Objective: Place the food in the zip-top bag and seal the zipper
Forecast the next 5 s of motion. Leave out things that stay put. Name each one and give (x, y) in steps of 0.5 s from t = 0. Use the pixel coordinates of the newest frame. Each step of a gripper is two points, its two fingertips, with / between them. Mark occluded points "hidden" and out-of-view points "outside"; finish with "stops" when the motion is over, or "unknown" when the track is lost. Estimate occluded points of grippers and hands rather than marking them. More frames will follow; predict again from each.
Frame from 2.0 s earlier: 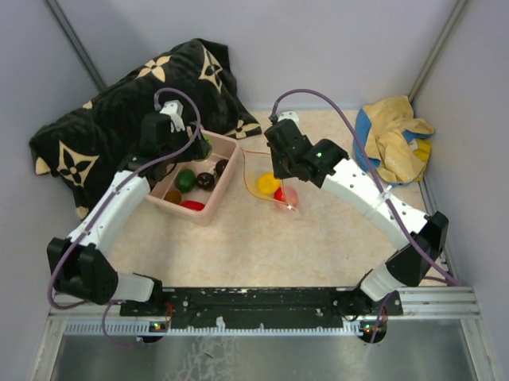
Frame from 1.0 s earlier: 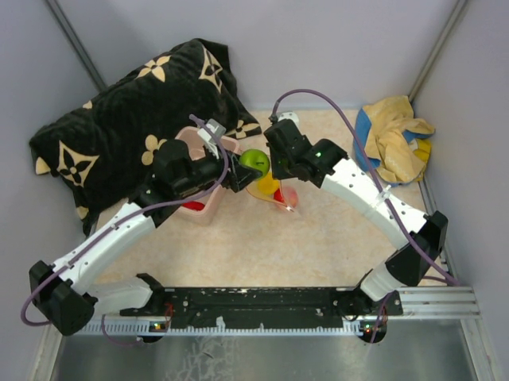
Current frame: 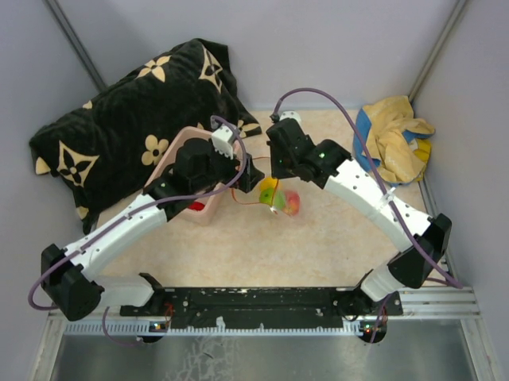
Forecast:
clear zip-top bag with orange zipper: (267, 186) (269, 187) (270, 186) (267, 187) (265, 188) (268, 190) (270, 191) (274, 184) (273, 182) (271, 178) (273, 174)
green apple: (272, 199) (273, 200) (274, 199) (274, 205) (274, 211) (275, 211) (276, 211) (282, 206) (281, 205) (284, 202) (290, 197)
yellow pear: (269, 187) (270, 187) (269, 186) (260, 186) (251, 187) (254, 189) (256, 191) (261, 185) (262, 183) (265, 179) (272, 175)
red peach: (289, 202) (290, 203) (287, 203) (276, 204) (265, 204) (270, 199) (275, 195) (277, 196) (278, 196) (281, 193) (288, 190)
robot's left gripper: (241, 163)/(263, 174) (224, 171)/(246, 176) (245, 169)/(245, 169) (253, 159)/(253, 159) (253, 171)/(253, 171) (251, 168)/(251, 168) (256, 186)/(256, 186) (251, 166)/(251, 166) (252, 171)/(254, 171) (245, 163)/(245, 163) (237, 163)/(237, 163)
robot's right gripper: (275, 169)/(276, 169) (274, 170)/(275, 170) (280, 174)/(281, 174) (295, 174)/(296, 174) (290, 174)/(291, 174) (285, 157)/(286, 157) (295, 183)/(295, 182) (295, 157)/(296, 157) (295, 171)/(296, 171) (289, 160)/(290, 159) (292, 155)/(293, 155)

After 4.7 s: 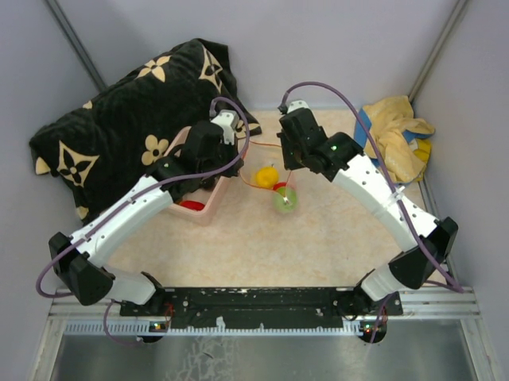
green apple: (285, 200) (293, 195) (293, 195) (297, 194) (293, 197) (293, 198) stops
dark green avocado: hidden hidden (185, 181) (185, 181) (185, 181) (190, 180) (190, 173) (192, 164) (205, 157) (232, 162) (259, 171)
red and yellow mango: (192, 206) (192, 206) (192, 206) (192, 206) (192, 206) (181, 208) stops
red peach: (282, 192) (291, 188) (289, 189) (294, 187) (288, 190) (289, 191) stops
dark glossy plum: (205, 180) (205, 180) (205, 180) (205, 180) (205, 180) (201, 194) stops
robot's left gripper: (241, 162)/(241, 162) (236, 161)/(241, 162) (203, 149)/(224, 151) (176, 163)/(201, 161) (174, 176)/(197, 171) (178, 184)/(200, 179) (182, 183)/(201, 179) (180, 167)/(200, 162) (198, 159)/(217, 162) (229, 153)/(243, 171) (261, 161)/(265, 187)

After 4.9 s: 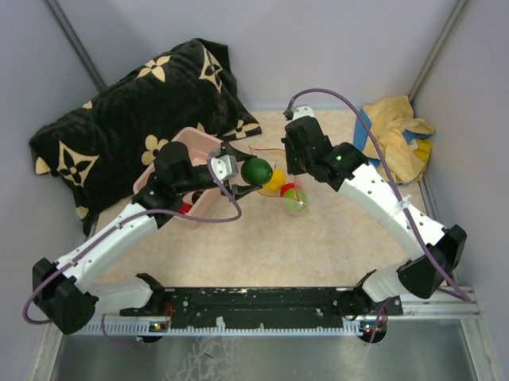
dark green avocado: (257, 171) (269, 169) (274, 176) (277, 189) (275, 197) stops
red and yellow mango: (181, 208) (181, 208) hidden hidden (181, 208) (181, 208) (181, 208) (186, 212) (191, 215) stops
red peach: (291, 193) (289, 195) (289, 197) (298, 200) stops
brown kiwi: hidden hidden hidden hidden hidden hidden (164, 196) (168, 202) (171, 206) stops
robot's left gripper: (257, 160)/(263, 185) (271, 156)/(272, 183) (276, 164)/(276, 189) (276, 159)/(276, 190) (258, 146)/(269, 178) (214, 151)/(239, 169) (178, 167)/(205, 171) (184, 195)/(207, 196) (194, 203)/(217, 203) (192, 197)/(214, 198) (206, 174)/(227, 175)

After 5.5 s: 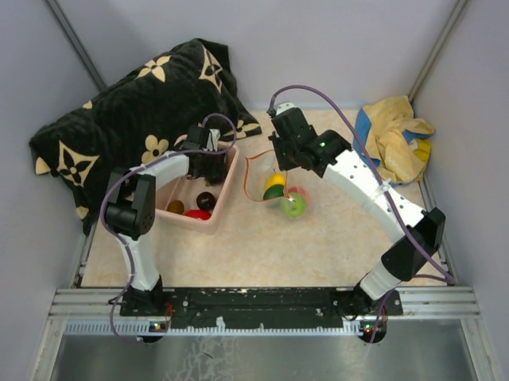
dark purple mangosteen: (214, 175) (211, 169) (209, 161) (223, 169) (250, 169) (261, 175) (265, 185) (266, 192) (265, 197) (269, 196) (278, 190)
robot's left gripper: (209, 176)/(227, 177) (207, 172)/(223, 173) (201, 160)/(218, 160) (221, 164)/(236, 171) (252, 161)/(263, 176) (262, 167)/(273, 181) (261, 162)/(275, 179) (249, 158)/(268, 175) (231, 184)/(250, 190) (245, 192)/(245, 192) (257, 170)/(257, 170)
robot's right gripper: (283, 161)/(283, 160) (282, 161)/(283, 160) (279, 160)/(279, 160) (278, 163)/(279, 163) (277, 165)/(278, 165) (277, 165)/(278, 165) (278, 164)/(278, 164) (279, 164)/(279, 164) (279, 165)/(280, 165) (281, 165)/(282, 165) (300, 162)/(300, 162)

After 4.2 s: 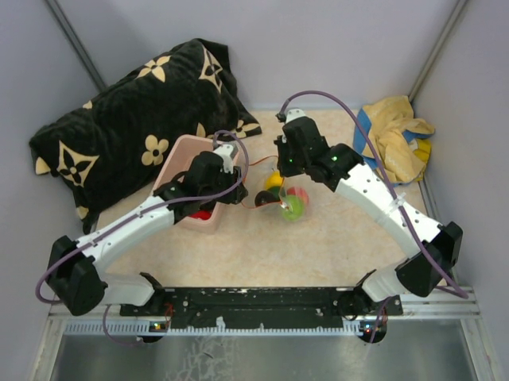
green apple: (292, 207) (289, 207) (285, 207) (282, 207) stops
dark green avocado: (275, 195) (273, 193) (270, 191) (268, 189) (264, 193) stops
dark purple mangosteen: (265, 199) (273, 193) (282, 187) (289, 182) stops
red and yellow mango: (197, 215) (197, 215) (197, 215) (197, 215) (197, 215) (197, 215) (199, 213) (203, 208) (201, 196) (196, 195) (196, 197)
red peach: (297, 198) hidden hidden hidden (284, 198) stops
dark glossy plum: (206, 202) (206, 202) (206, 202) (206, 202) (206, 202) (206, 202) (207, 195) (209, 180) (209, 176) (208, 177) hidden
robot's left gripper: (238, 191)/(247, 192) (250, 176)/(250, 176) (255, 184)/(255, 184) (255, 176)/(255, 176) (244, 178)/(252, 180) (199, 183)/(215, 182) (194, 211)/(210, 211) (195, 225)/(209, 225) (193, 204)/(207, 204) (187, 187)/(206, 185) (187, 200)/(207, 188)
robot's right gripper: (279, 165)/(280, 165) (291, 163)/(292, 162) (302, 165)/(302, 165) (304, 162)/(305, 162) (306, 164)/(306, 163) (302, 166)/(303, 166) stops

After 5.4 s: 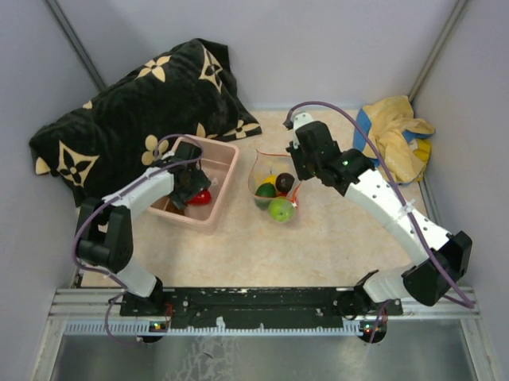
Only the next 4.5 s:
red and yellow mango: (196, 197) (194, 193) (191, 185) (192, 167) (210, 150) (247, 160) (267, 169) (271, 171) (275, 178) (279, 188)
red peach: (285, 201) (285, 201) (285, 201) (285, 201) (285, 201) (286, 201) (288, 202) (290, 204) (293, 203) (297, 203)
robot's left gripper: (186, 204)/(204, 189) (186, 198)/(201, 184) (182, 191)/(198, 181) (183, 178)/(200, 171) (203, 154)/(219, 162) (242, 158)/(251, 179) (268, 164)/(271, 187) (266, 164)/(266, 186) (264, 160)/(264, 185) (263, 157)/(266, 182)

